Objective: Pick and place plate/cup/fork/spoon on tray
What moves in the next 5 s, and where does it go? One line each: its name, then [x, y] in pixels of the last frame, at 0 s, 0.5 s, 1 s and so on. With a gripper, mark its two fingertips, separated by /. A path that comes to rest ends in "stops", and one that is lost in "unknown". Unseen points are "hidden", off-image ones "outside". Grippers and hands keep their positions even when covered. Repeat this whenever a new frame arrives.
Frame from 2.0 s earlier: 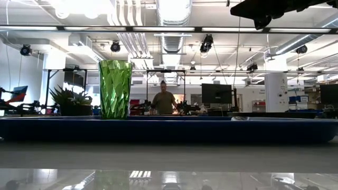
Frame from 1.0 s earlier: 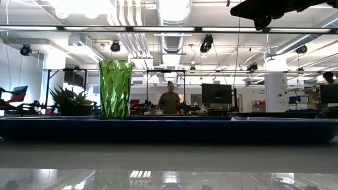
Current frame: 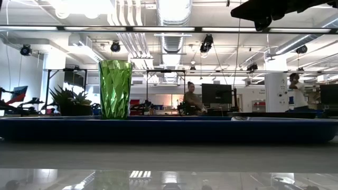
fork with pink handle: hidden hidden [148, 20] [187, 26] [202, 68] [202, 96] [192, 113] [188, 118] [184, 121] stops
robot's left gripper: outside outside [157, 0]/[156, 1] [184, 14]/[182, 14] [189, 69]/[187, 70] [185, 95]/[183, 96] [182, 109]/[179, 111] [182, 111]/[177, 113] [192, 83]/[181, 89] [158, 11]/[156, 12] outside
robot's right gripper: [233, 10]/[233, 10] [248, 10]/[248, 10] [259, 3]/[259, 3] [259, 3]/[259, 3] [259, 3]/[259, 3] [259, 5]/[259, 5] [259, 5]/[259, 5] [259, 5]/[259, 5] [259, 6]/[259, 6] [248, 24]/[248, 24] [222, 45]/[222, 45]

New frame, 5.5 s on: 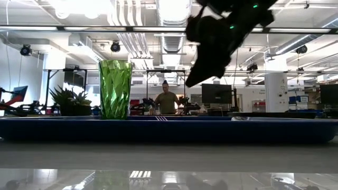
fork with pink handle: [184, 121] [181, 121] [179, 121] [189, 121] [208, 121] [213, 121] stops
robot's right gripper: [187, 81]/[187, 81] [168, 109]/[168, 109] [169, 120]/[169, 120] [181, 123]/[181, 123] [209, 124]/[209, 124] [214, 119]/[214, 119] [218, 122]/[218, 122] [211, 120]/[211, 120] [213, 124]/[213, 124] [210, 120]/[210, 120] [228, 106]/[228, 106]

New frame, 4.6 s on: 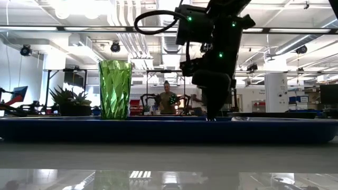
dark round plate: [272, 116] [272, 116] [272, 116] [272, 116] [272, 116] [272, 115] [259, 102] [238, 82] [214, 66] [197, 67] [188, 66]
robot's right gripper: [210, 118]/[210, 118] [236, 102]/[236, 102] [243, 92]/[243, 92] [262, 101]/[262, 101] [265, 115]/[266, 112] [271, 123]/[271, 122] [263, 107]/[263, 107] [239, 73]/[239, 73] [217, 53]/[217, 53] [205, 58]/[205, 58] [202, 50]/[202, 50]

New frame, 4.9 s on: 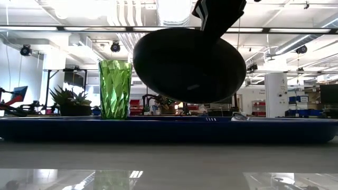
dark round plate: [190, 65] [176, 70] [161, 64] [157, 64] [152, 65] [155, 71] [152, 78] [145, 101] [145, 105] [145, 110] [145, 113]
robot's right gripper: [202, 51]/[202, 51] [195, 54]/[194, 54] [179, 43]/[179, 43] [178, 44]/[178, 44] [174, 46]/[174, 46] [176, 54]/[176, 54] [175, 53]/[175, 53] [170, 48]/[168, 50] [169, 53]/[168, 54] [158, 116]/[158, 116] [154, 119]/[154, 119]

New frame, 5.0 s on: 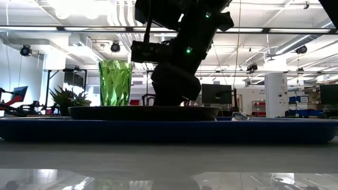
robot's left gripper: outside outside outside outside [98, 1]/[98, 1] [82, 17]/[81, 17] [75, 29]/[75, 28] [74, 27]/[74, 27] [74, 27]/[74, 27] [74, 28]/[74, 28] [75, 31]/[74, 31]
robot's right gripper: [154, 119]/[154, 119] [149, 104]/[149, 104] [158, 69]/[158, 69] [192, 43]/[192, 43] [222, 39]/[222, 39] [236, 45]/[236, 45] [245, 49]/[245, 49] [252, 45]/[252, 45] [264, 40]/[264, 40] [265, 54]/[265, 54] [263, 53]/[263, 53]

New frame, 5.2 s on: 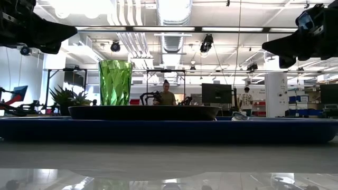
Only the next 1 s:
robot's left gripper: [75, 33]/[75, 33] [76, 40]/[76, 39] [76, 48]/[76, 48]

